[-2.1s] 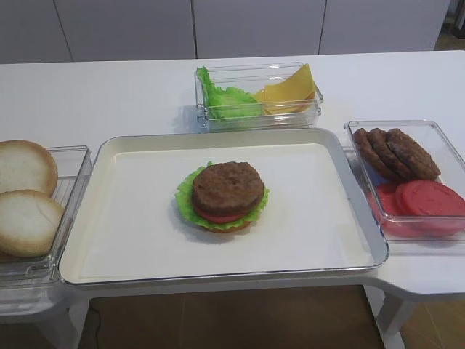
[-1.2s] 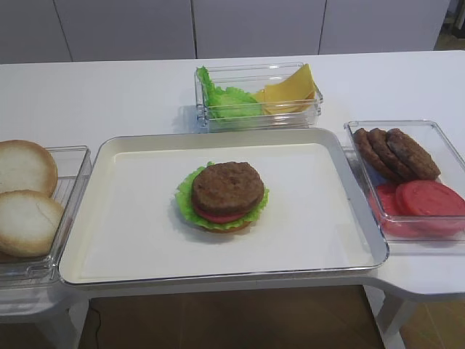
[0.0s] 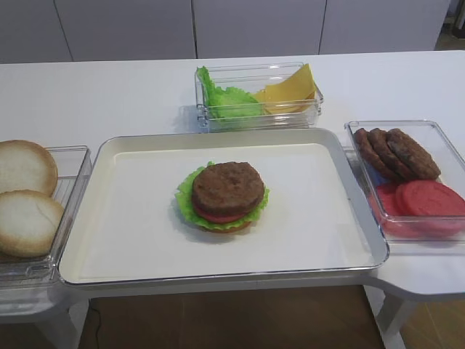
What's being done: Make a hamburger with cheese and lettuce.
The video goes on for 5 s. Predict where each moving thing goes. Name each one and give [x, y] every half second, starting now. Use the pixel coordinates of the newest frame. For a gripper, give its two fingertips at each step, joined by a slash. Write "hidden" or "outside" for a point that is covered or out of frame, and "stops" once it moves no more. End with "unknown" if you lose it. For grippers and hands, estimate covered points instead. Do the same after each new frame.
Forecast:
yellow cheese slice: [290, 90] [290, 90] [290, 90] [290, 90] [290, 90] [290, 90] [290, 90] [290, 90] [291, 89] [291, 88] [296, 83]
black robot gripper: outside outside outside [319, 38]/[340, 44] [307, 56]/[325, 62] [302, 67]/[317, 71] [303, 69]/[314, 72] [303, 70]/[313, 72] [304, 68]/[311, 70] [304, 67]/[310, 68] [303, 58]/[309, 59]

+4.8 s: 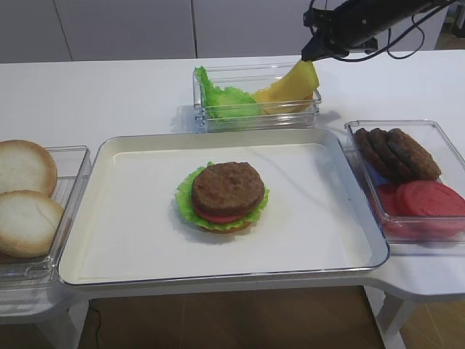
yellow cheese slice: [294, 84] [302, 72] [318, 42] [339, 19] [340, 41] [286, 87] [251, 148] [240, 169] [219, 184] [215, 185] [222, 185]
black robot gripper: [303, 60]/[309, 60] [305, 46]/[311, 46] [311, 17]/[317, 18] outside outside [268, 37]/[274, 38] [226, 100]/[232, 102] [215, 126]/[221, 128] [197, 141]/[203, 143] [198, 146]/[204, 147] [205, 144]/[211, 145]

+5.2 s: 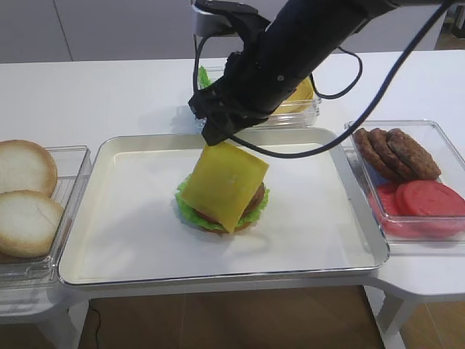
black robot gripper: [208, 143]/[213, 145] [212, 139]/[217, 140] [217, 137]/[221, 138] [220, 140]/[225, 141] [223, 144]/[227, 145] [222, 150]/[230, 147] [219, 156]/[232, 148] [333, 109]/[369, 103] [435, 73]/[464, 67] outside outside

